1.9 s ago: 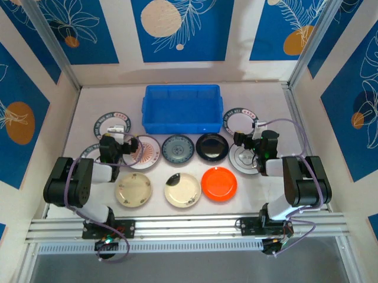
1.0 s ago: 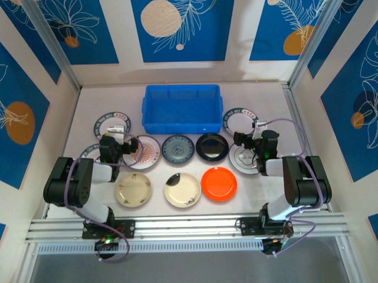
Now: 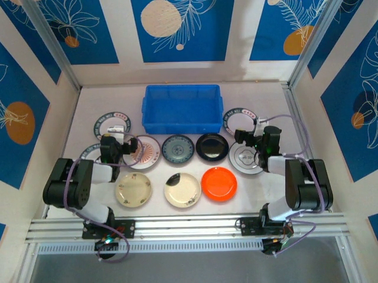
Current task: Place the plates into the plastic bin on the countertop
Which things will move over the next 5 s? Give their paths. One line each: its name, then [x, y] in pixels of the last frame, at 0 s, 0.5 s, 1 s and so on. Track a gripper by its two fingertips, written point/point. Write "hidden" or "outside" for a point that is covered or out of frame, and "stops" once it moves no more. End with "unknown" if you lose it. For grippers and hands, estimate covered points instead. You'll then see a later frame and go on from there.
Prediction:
white plate with green lettered rim: [112, 127] [112, 127] [112, 127] [112, 127] [112, 127] [112, 127] [112, 127] [113, 124] [115, 120] [109, 97] [145, 87]
robot's left gripper: [112, 135]/[133, 136] [101, 113]/[125, 111] [98, 91]/[121, 88] [87, 104]/[99, 97] [87, 122]/[94, 116] [92, 130]/[97, 125] [94, 133]/[98, 129] [97, 130]/[98, 128] [99, 126]/[99, 126] [91, 100]/[92, 100] [126, 85]/[126, 85]
robot's right gripper: [240, 130]/[258, 130] [227, 114]/[248, 113] [199, 102]/[220, 101] [190, 104]/[208, 106] [185, 105]/[202, 106] [185, 105]/[201, 107] [185, 106]/[201, 108] [187, 105]/[203, 108] [187, 105]/[203, 108] [187, 105]/[203, 108] [197, 91]/[212, 95]

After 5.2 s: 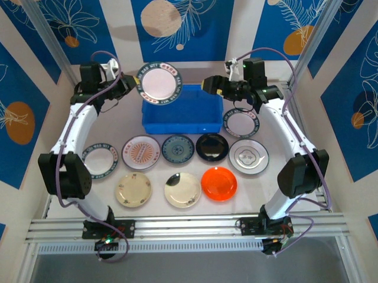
white plate with green lettered rim: [159, 83] [180, 86] [182, 90] [177, 97] [171, 104] [169, 108] [168, 109] stops
robot's left gripper: [138, 82]/[138, 82] [159, 84]/[159, 84] [161, 90]/[163, 88] [136, 100]/[152, 95] [134, 107]/[151, 103] [135, 108]/[152, 104] [137, 111]/[153, 107] [137, 111]/[153, 107] [139, 111]/[155, 107] [161, 115]/[177, 114] [175, 138]/[191, 139]
robot's right gripper: [202, 87]/[215, 90] [202, 85]/[209, 88] [201, 86]/[201, 87] [194, 87]/[194, 87] [184, 98]/[184, 99] [182, 106]/[182, 106] [181, 106]/[182, 107] [180, 107]/[185, 109] [184, 94]/[191, 96] [228, 100]/[237, 103] [254, 131]/[261, 137]

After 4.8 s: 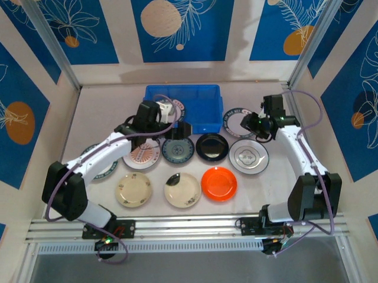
orange plate: [219, 184] [219, 184] [219, 184] [219, 184] [219, 184] [219, 184] [219, 184] [217, 181] [211, 165] [207, 150] [203, 136]
robot's left gripper: [174, 129]/[190, 130] [176, 137]/[192, 138] [173, 144]/[189, 144] [164, 156]/[180, 156] [170, 153]/[186, 153] [173, 152]/[188, 152] [174, 152]/[189, 151] [175, 151]/[190, 151] [181, 147]/[195, 147] [193, 142]/[196, 141] [189, 133]/[190, 132]
robot's right gripper: [245, 124]/[253, 129] [259, 134]/[265, 140] [251, 128]/[257, 134] [230, 149]/[238, 153] [236, 181]/[243, 185] [234, 185]/[241, 189] [232, 188]/[238, 191] [233, 186]/[234, 187] [233, 171]/[233, 171] [224, 154]/[225, 155] [219, 137]/[227, 141]

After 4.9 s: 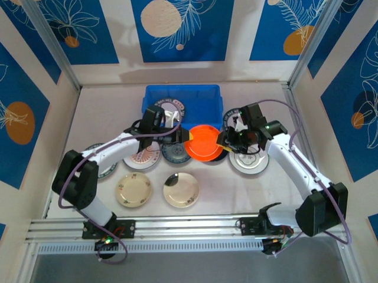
orange plate: [204, 143] [197, 109] [196, 104] [200, 106] [202, 106] [202, 108] stops
robot's left gripper: [191, 137]/[191, 137] [180, 95]/[181, 95] [185, 102]/[186, 102] [188, 103]/[189, 103] [191, 105]/[192, 105] [190, 107]/[198, 104] [187, 108]/[201, 104] [180, 88]/[198, 86] [172, 104]/[189, 104] [175, 121]/[190, 118] [177, 119]/[191, 115]
robot's right gripper: [219, 143]/[225, 146] [231, 123]/[238, 128] [231, 123]/[239, 128] [230, 128]/[237, 133] [230, 128]/[237, 133] [229, 128]/[236, 133] [232, 123]/[240, 128] [254, 115]/[261, 121] [260, 126]/[266, 132] [256, 127]/[262, 132] [250, 129]/[256, 135]

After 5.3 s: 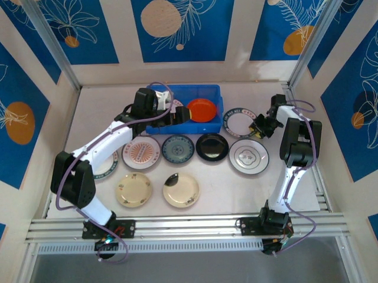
white plate with green lettered rim: [241, 123] [239, 121] [236, 114] [233, 107] [222, 105] [198, 108] [183, 106] [172, 94] [169, 106] [168, 108] [168, 110]
robot's left gripper: [177, 119]/[191, 116] [177, 120]/[191, 117] [177, 120]/[191, 117] [177, 120]/[191, 117] [180, 117]/[193, 113] [183, 111]/[184, 111] [173, 111]/[173, 110] [138, 121]/[150, 112] [130, 124]/[143, 115] [130, 127]/[143, 118] [131, 128]/[143, 118]
robot's right gripper: [251, 131]/[255, 135] [251, 130]/[252, 132] [261, 125]/[262, 126] [265, 116]/[266, 116] [232, 112]/[233, 112] [215, 115]/[215, 115] [203, 107]/[204, 107] [189, 95]/[189, 95] [185, 106]/[185, 106] [183, 109]/[183, 109] [180, 109]/[185, 112]

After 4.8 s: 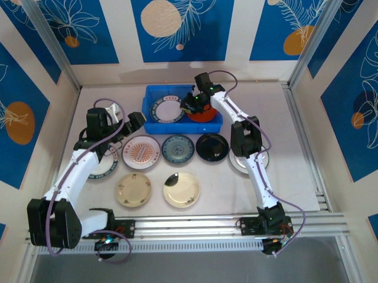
robot's left gripper: [130, 128]/[143, 118] [131, 128]/[144, 118] [131, 129]/[144, 119] [132, 129]/[146, 120] [152, 130]/[166, 124] [167, 129]/[182, 125] [170, 129]/[185, 125] [172, 127]/[186, 124] [174, 128]/[188, 125] stops
robot's right gripper: [181, 109]/[185, 111] [181, 110]/[187, 112] [178, 108]/[185, 109] [186, 107]/[194, 108] [228, 127]/[235, 131] [247, 163]/[252, 170] [249, 172]/[254, 180] [251, 172]/[255, 179] [252, 172]/[255, 179] [253, 172]/[255, 178] [258, 167]/[259, 170]

